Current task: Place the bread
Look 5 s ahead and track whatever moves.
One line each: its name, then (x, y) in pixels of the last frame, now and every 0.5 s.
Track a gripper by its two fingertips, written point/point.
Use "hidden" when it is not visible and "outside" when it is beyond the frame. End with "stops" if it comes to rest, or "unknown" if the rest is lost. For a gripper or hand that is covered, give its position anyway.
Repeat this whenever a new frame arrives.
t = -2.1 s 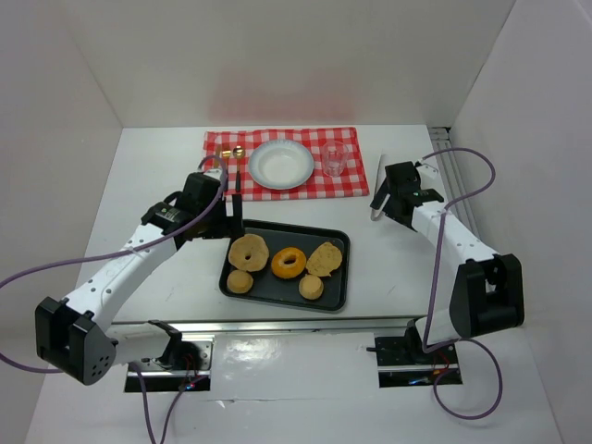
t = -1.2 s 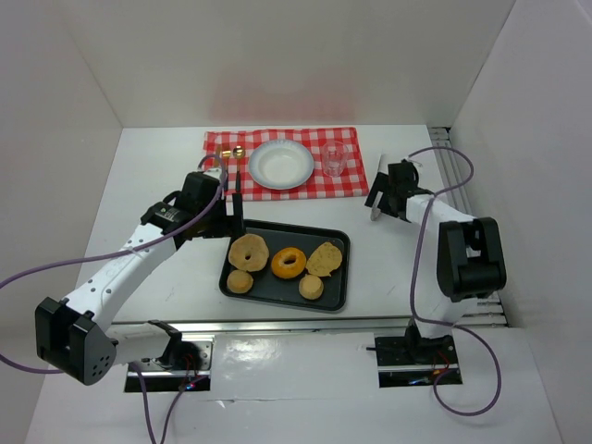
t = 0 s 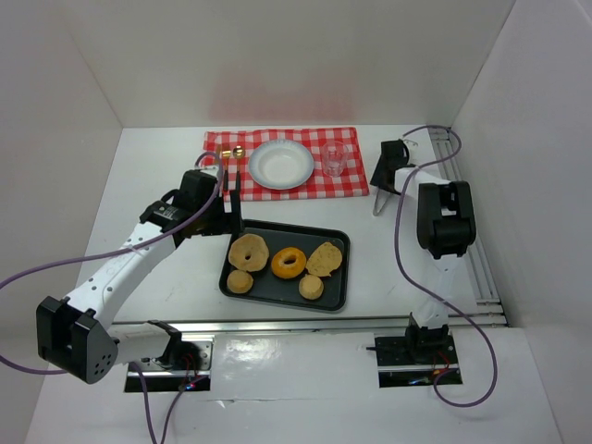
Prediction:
metal tongs: (388, 184) (381, 179) (369, 206) (366, 262) (361, 274) (354, 277) (351, 272) (342, 241) (320, 191) (307, 173) (305, 159)
bread slice: (324, 260) (324, 260) (324, 260) (324, 260) (324, 260) (324, 260) (323, 256) (312, 225) (292, 173) (284, 164) (281, 165)
robot's left gripper: (212, 228)/(242, 226) (212, 228)/(242, 225) (210, 226)/(240, 223) (208, 224)/(238, 221) (210, 225)/(240, 221) (211, 224)/(241, 221) (212, 225)/(242, 222) (212, 226)/(241, 223) (208, 233)/(237, 226) (213, 260)/(240, 252) (223, 261)/(246, 255)
robot's right gripper: (380, 184)/(396, 190) (391, 176)/(396, 178) (351, 236)/(361, 238) (358, 262)/(373, 266) (354, 276)/(369, 279) (347, 279)/(364, 283) (343, 277)/(357, 281) (347, 248)/(351, 249) (317, 193)/(321, 194) (305, 181)/(310, 182) (299, 159)/(317, 161)

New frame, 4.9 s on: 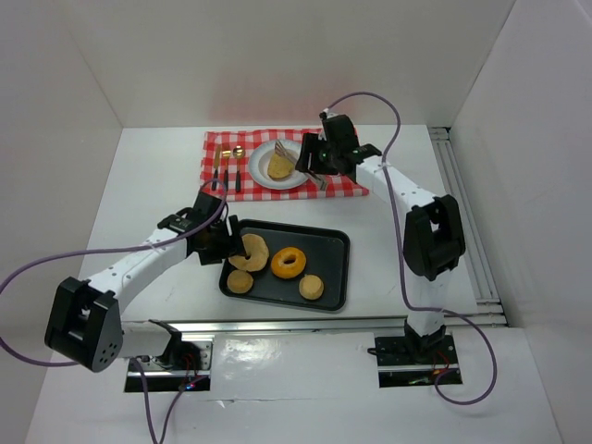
metal tongs: (301, 165) (317, 145) (311, 194) (300, 248) (293, 259) (290, 260) (297, 241) (307, 171) (304, 171) (304, 159) (356, 151)
pale bagel: (249, 253) (249, 253) (249, 253) (249, 253) (248, 253) (249, 250) (257, 229) (276, 147) (280, 157) (283, 163) (284, 162)
robot's left gripper: (222, 261)/(245, 253) (229, 258)/(250, 253) (223, 251)/(248, 245) (218, 247)/(243, 240) (211, 244)/(236, 235) (210, 242)/(235, 234) (209, 237)/(234, 229) (203, 234)/(228, 224) stops
robot's right gripper: (297, 167)/(315, 169) (311, 149)/(331, 151) (303, 199)/(321, 199) (296, 253)/(312, 250) (289, 271)/(302, 267) (288, 265)/(295, 263) (295, 247)/(300, 245) (307, 171)/(312, 171) (299, 175)/(309, 176) (299, 162)/(315, 163) (336, 143)/(355, 145)

